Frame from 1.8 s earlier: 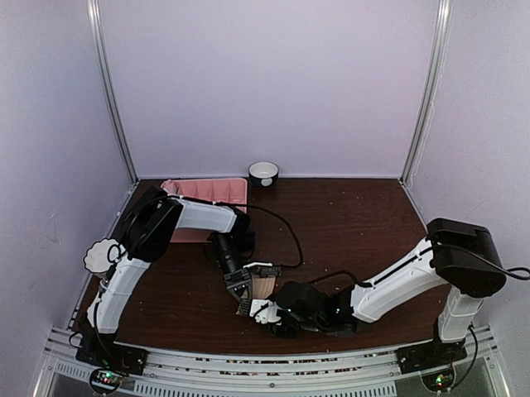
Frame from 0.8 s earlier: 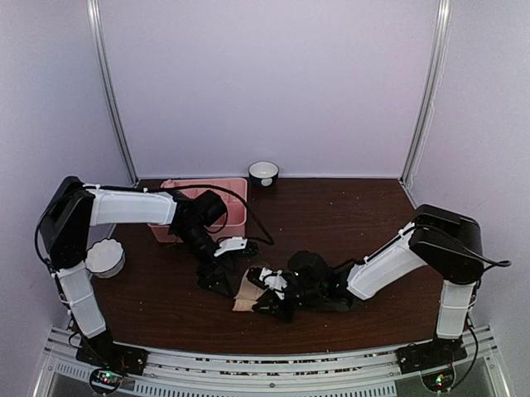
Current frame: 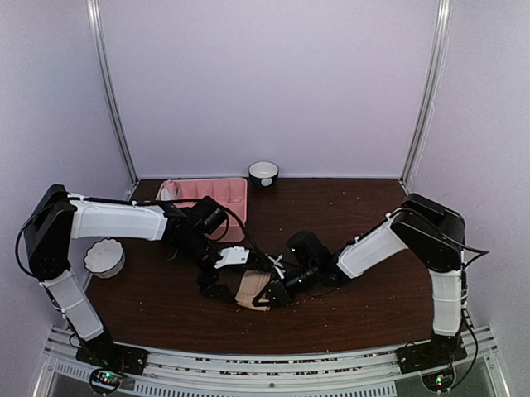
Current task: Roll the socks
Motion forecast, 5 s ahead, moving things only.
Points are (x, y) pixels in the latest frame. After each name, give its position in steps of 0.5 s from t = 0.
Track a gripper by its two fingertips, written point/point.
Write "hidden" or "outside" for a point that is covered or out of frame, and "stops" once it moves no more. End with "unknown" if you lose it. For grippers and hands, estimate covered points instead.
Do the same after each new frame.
tan sock with olive end: (254, 288) (258, 288) (263, 284) (263, 282) (262, 288) (259, 291) (259, 289) (255, 289) (249, 292) (244, 294) (243, 295)
robot's left gripper: (242, 274)/(234, 301) (248, 289)/(242, 306) (250, 293)/(250, 294) (253, 294)/(253, 295) (250, 301)/(250, 301) (249, 304)/(249, 304) (249, 306)/(249, 306) (246, 305)/(245, 306) (239, 270)/(233, 292) (243, 280)/(237, 301) (241, 279)/(238, 295)
robot's right gripper: (257, 304)/(258, 303) (256, 304)/(257, 303) (261, 303)/(265, 301) (284, 301)/(290, 297) (309, 277)/(336, 265) (274, 320)/(279, 300) (260, 316)/(261, 304) (256, 308)/(256, 305) (253, 310)/(254, 307) stops

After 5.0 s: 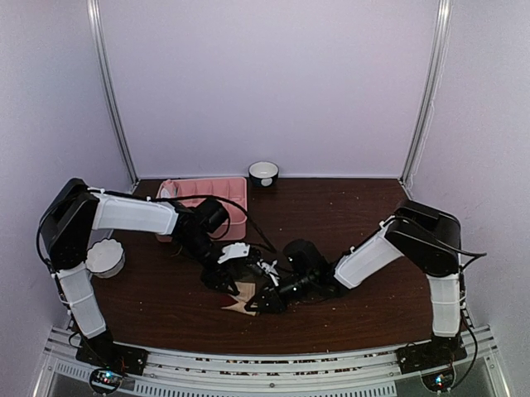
tan sock with olive end: (243, 295) (254, 296) (255, 296) (254, 292) (249, 293) (248, 294) (248, 295) (248, 296) (253, 295) (263, 289) (262, 290)
robot's left gripper: (241, 279)/(238, 294) (251, 275)/(250, 288) (268, 275)/(266, 289) (276, 275)/(273, 288) (250, 246)/(252, 269) (208, 203)/(216, 223) (225, 258)/(223, 283) (246, 293)/(241, 308) (247, 300)/(246, 302) (256, 297)/(256, 299) (256, 299)/(256, 299)
robot's right gripper: (250, 309)/(251, 308) (259, 310)/(260, 308) (259, 308)/(260, 307) (260, 304)/(262, 303) (255, 311)/(257, 310) (253, 313)/(255, 312) (256, 313)/(257, 313) (255, 312)/(256, 311) (259, 311)/(262, 310) (279, 314)/(287, 308) (280, 327)/(291, 308)

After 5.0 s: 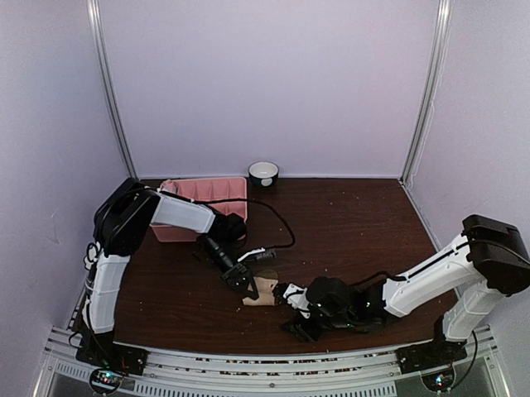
tan sock with olive end: (263, 289) (262, 291) (260, 298) (260, 299) (260, 299) (256, 299) (252, 300) (249, 301) (251, 302) (254, 302) (259, 301)
robot's left gripper: (256, 298)/(256, 299) (257, 301)/(257, 302) (258, 309)/(258, 309) (258, 309)/(258, 309) (258, 309)/(258, 309) (255, 307)/(254, 307) (242, 282)/(240, 290) (239, 290)/(235, 300) (245, 300)/(237, 313) (247, 301)/(242, 312) (254, 300)/(251, 309)
robot's right gripper: (281, 327)/(292, 309) (265, 316)/(270, 294) (265, 318)/(268, 302) (265, 320)/(268, 302) (263, 322)/(266, 306) (261, 316)/(263, 309) (254, 319)/(256, 314) (252, 316)/(254, 313) (252, 315)/(254, 312) (253, 314)/(255, 311) (260, 313)/(261, 311)

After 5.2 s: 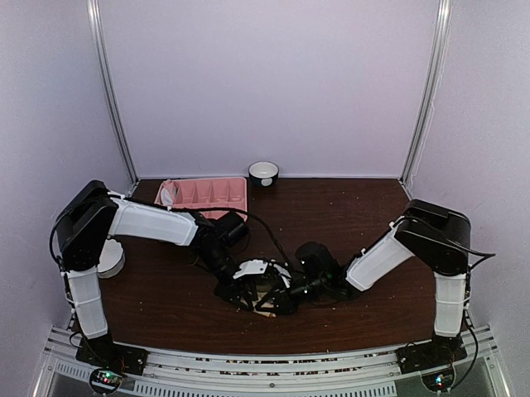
tan sock with olive end: (262, 300) (264, 302) (266, 304) (267, 307) (264, 309) (260, 312) (255, 314) (252, 313) (253, 311) (258, 309) (259, 306)
robot's left gripper: (255, 300)/(252, 309) (266, 299)/(264, 303) (268, 300)/(267, 303) (267, 306)/(266, 307) (261, 314)/(261, 315) (261, 315)/(261, 315) (255, 316)/(254, 317) (250, 290)/(241, 309) (225, 240)/(229, 266) (251, 280)/(238, 313) (262, 294)/(254, 311)
robot's right gripper: (261, 313)/(262, 311) (271, 311)/(275, 307) (297, 312)/(304, 307) (307, 306)/(333, 290) (299, 314)/(313, 290) (264, 325)/(266, 310) (260, 323)/(261, 315) (255, 321)/(256, 317) (259, 318)/(261, 315) (265, 314)/(266, 312) (265, 307)/(266, 307)

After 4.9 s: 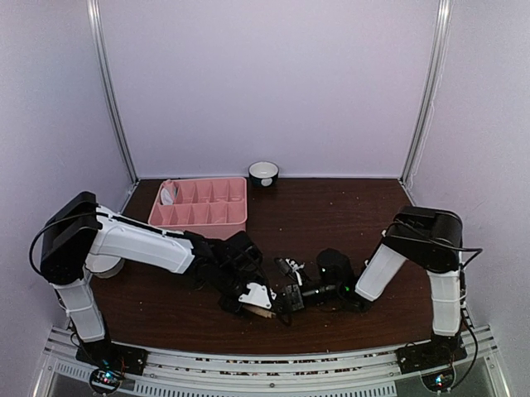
tan sock with olive end: (258, 307) (257, 286) (251, 255) (246, 250) (248, 251) (252, 259) (251, 259) (248, 257) stops
robot's left gripper: (261, 295)/(252, 314) (258, 288)/(257, 291) (253, 248)/(251, 249) (249, 256)/(247, 257) (250, 253)/(249, 255) (255, 261)/(254, 263) (252, 261)/(250, 263) (252, 262)/(250, 264) (249, 261)/(247, 263) (250, 261)/(247, 264) (253, 251)/(242, 266)
robot's right gripper: (265, 308)/(266, 308) (273, 301)/(278, 301) (290, 249)/(299, 241) (255, 244)/(265, 233) (264, 250)/(276, 238) (249, 257)/(276, 233) (248, 257)/(275, 237) (280, 260)/(296, 260) (294, 230)/(309, 237) (246, 253)/(260, 245) (254, 252)/(256, 250)

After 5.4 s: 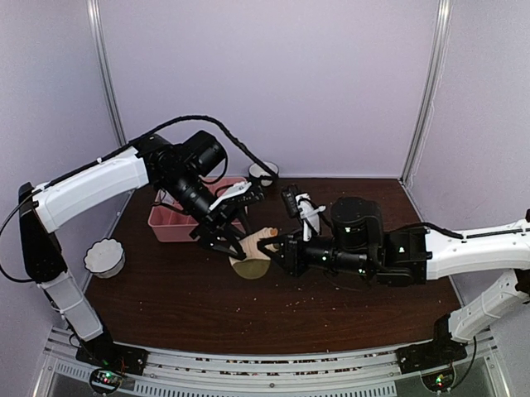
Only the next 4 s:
tan sock with olive end: (253, 253) (253, 233) (255, 222) (257, 230) (259, 229) (261, 220) (258, 217) (256, 225) (253, 234)
robot's left gripper: (254, 243)/(245, 259) (252, 235)/(249, 253) (251, 223)/(250, 226) (255, 238)/(254, 242) (256, 235)/(251, 250) (255, 224)/(253, 242) (250, 220)/(250, 223) (253, 234)/(252, 236) (249, 250)/(248, 252)
robot's right gripper: (260, 243)/(263, 242) (258, 225)/(261, 225) (256, 215)/(258, 215) (252, 215)/(261, 214) (261, 220)/(265, 219) (262, 206)/(266, 207) (256, 206)/(260, 209) (257, 219)/(274, 215) (252, 235)/(262, 225)

